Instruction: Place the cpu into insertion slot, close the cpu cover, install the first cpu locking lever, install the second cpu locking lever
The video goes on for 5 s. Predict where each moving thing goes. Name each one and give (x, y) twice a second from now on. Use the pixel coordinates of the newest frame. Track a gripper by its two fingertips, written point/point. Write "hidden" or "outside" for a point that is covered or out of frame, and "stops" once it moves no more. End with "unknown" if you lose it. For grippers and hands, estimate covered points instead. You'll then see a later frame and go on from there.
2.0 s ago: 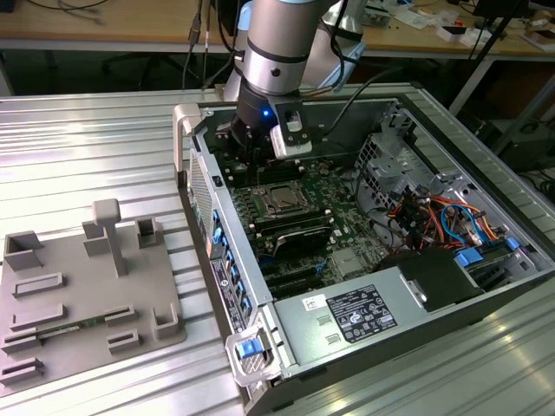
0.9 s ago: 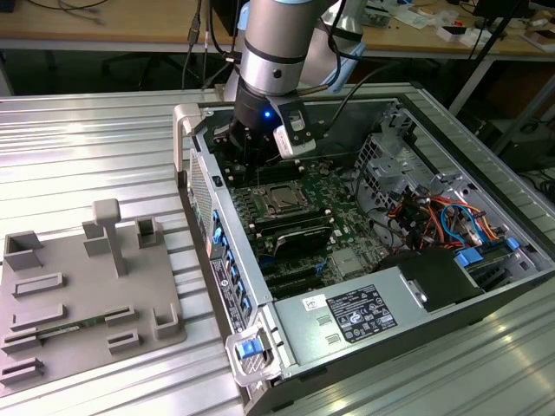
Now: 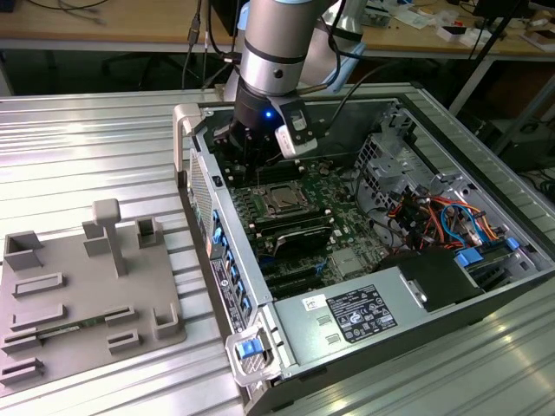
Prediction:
metal cpu locking lever: (258, 175) (258, 175) (258, 175) (258, 175) (258, 175) (258, 175) (258, 174) (262, 174) (266, 175) (269, 175) (272, 175)
gripper: (250, 177)/(250, 177) (250, 177)/(250, 177) (250, 175)/(250, 175) (252, 171)/(251, 171) (253, 170)/(253, 170) (253, 169)/(253, 169) (253, 166)/(253, 166) (254, 164)/(254, 164) (258, 164)/(258, 164) (262, 162)/(262, 162) (267, 162)/(266, 162)

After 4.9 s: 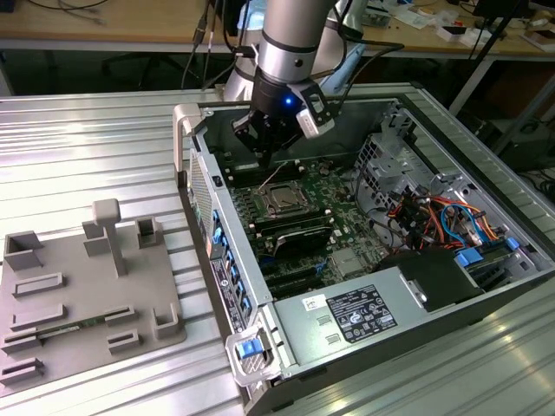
gripper: (266, 162)/(265, 162) (273, 162)/(272, 162) (274, 163)/(273, 163) (274, 163)/(273, 163) (274, 163)/(273, 163) (274, 163)/(273, 163) (274, 163)/(274, 163) (278, 165)/(277, 165) (286, 165)/(285, 165) stops

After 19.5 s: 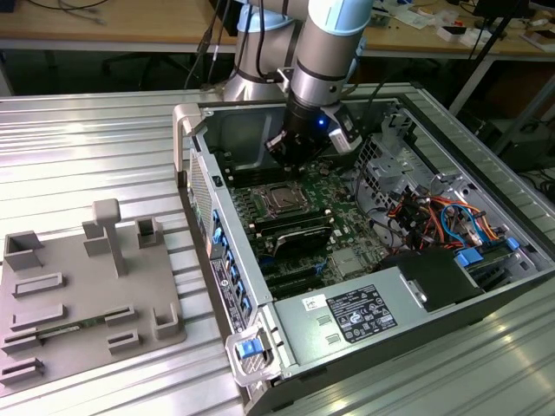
gripper: (292, 173)/(292, 173) (295, 177)/(294, 177) (295, 177)/(295, 177) (295, 178)/(295, 178) (295, 178)/(295, 178) (297, 177)/(297, 177) (298, 176)/(298, 176) (301, 176)/(300, 177) (304, 182)/(304, 182) (306, 186)/(306, 186) (307, 188)/(307, 188)

